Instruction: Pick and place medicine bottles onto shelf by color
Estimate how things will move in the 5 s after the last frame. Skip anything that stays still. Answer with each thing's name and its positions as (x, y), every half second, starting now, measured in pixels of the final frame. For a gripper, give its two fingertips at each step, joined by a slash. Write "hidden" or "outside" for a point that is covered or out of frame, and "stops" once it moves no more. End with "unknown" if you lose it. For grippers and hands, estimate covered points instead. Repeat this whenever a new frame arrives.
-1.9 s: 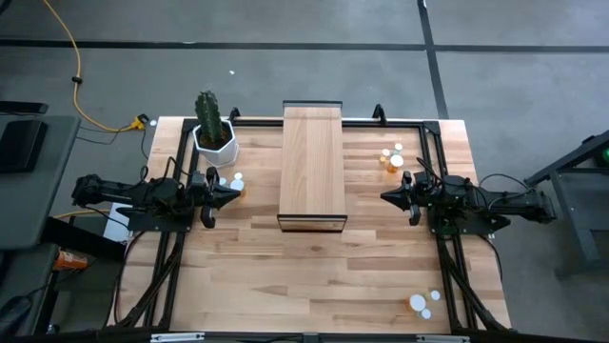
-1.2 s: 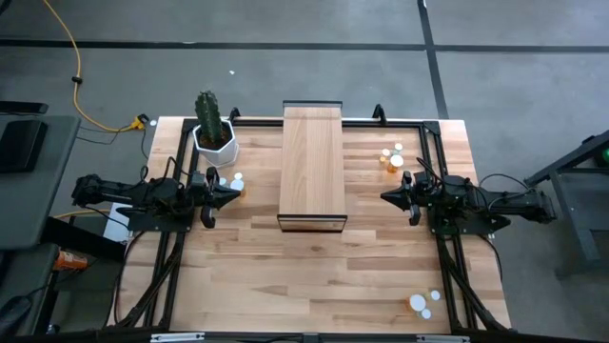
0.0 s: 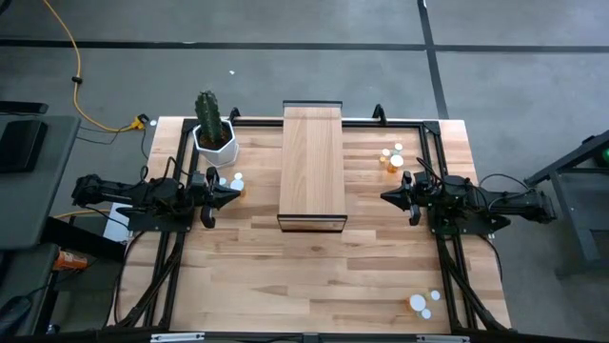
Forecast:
robot's left gripper: (240, 194)/(240, 194) (240, 194)/(240, 194) (240, 194)/(240, 194) (240, 194)/(240, 194) (240, 194)/(240, 194) (240, 194)/(240, 194) (240, 194)/(240, 194) (240, 194)/(240, 194) (240, 194)/(240, 194) (240, 194)/(240, 194) (228, 169)/(228, 174)

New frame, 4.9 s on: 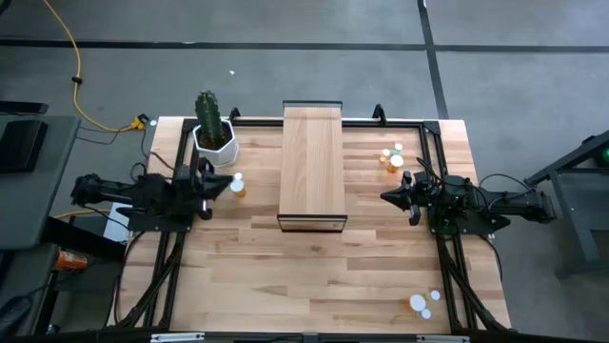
amber medicine bottle with white cap: (238, 188) (238, 188) (238, 188) hidden hidden hidden hidden hidden (257, 175) (270, 138) hidden
robot's left gripper: (231, 176)/(231, 178) (236, 163)/(243, 181) (235, 174)/(246, 189) (232, 176)/(245, 190) (232, 180)/(245, 194) (234, 180)/(246, 193) (236, 183)/(243, 192) (236, 189)/(243, 197) (251, 165)/(258, 175) (273, 119)/(281, 130) (291, 106)/(299, 116)

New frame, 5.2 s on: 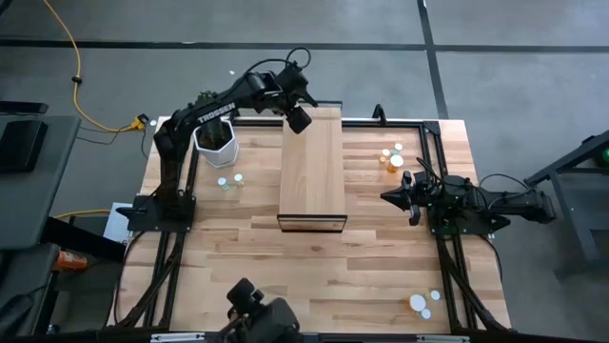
robot's left gripper: (289, 104)/(297, 113) (288, 105)/(296, 113) (285, 106)/(293, 114) (285, 102)/(296, 114) (288, 91)/(300, 103) (298, 79)/(309, 95) (275, 155)/(276, 178) (252, 168)/(253, 191) stops
robot's right gripper: (380, 196)/(380, 196) (380, 196)/(380, 196) (380, 196)/(380, 196) (380, 196)/(380, 196) (380, 196)/(380, 196) (380, 196)/(380, 196) (382, 205)/(382, 205) (383, 209)/(383, 209) (391, 166)/(391, 166) (387, 154)/(396, 148) (391, 163)/(407, 158)

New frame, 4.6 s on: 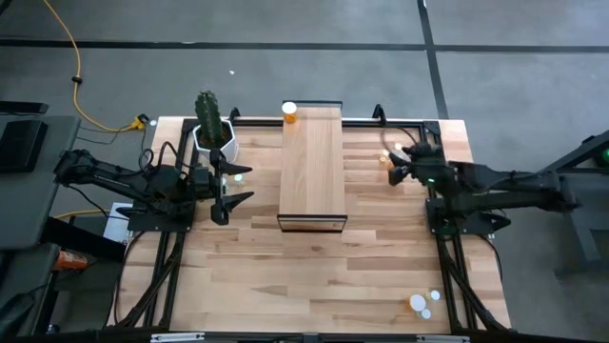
amber medicine bottle with white cap: (395, 164) hidden hidden hidden hidden (375, 190) (368, 186) (354, 171) (333, 132) hidden hidden
robot's right gripper: (389, 155)/(401, 149) (392, 162)/(408, 157) (389, 164)/(404, 158) (388, 164)/(400, 158) (393, 171)/(402, 166) (379, 189)/(384, 181) (360, 186)/(361, 173) (355, 171)/(358, 158) (322, 128)/(327, 116) (307, 117)/(312, 106) (306, 119)/(310, 108)

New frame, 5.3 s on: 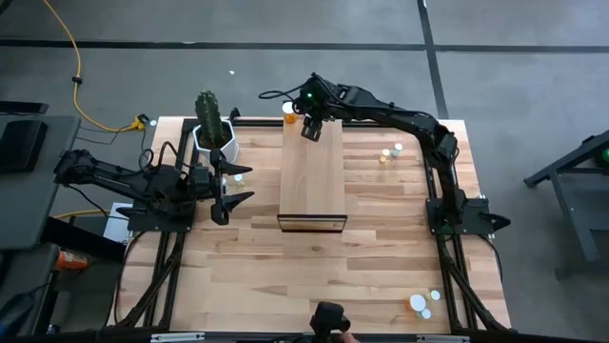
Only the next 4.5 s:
robot's right gripper: (306, 119)/(310, 108) (305, 118)/(310, 107) (304, 119)/(310, 105) (303, 109)/(310, 94) (322, 135)/(327, 120) (323, 121)/(332, 107) (323, 114)/(335, 103) (324, 111)/(325, 110) (319, 111)/(319, 111) (314, 111)/(314, 111)

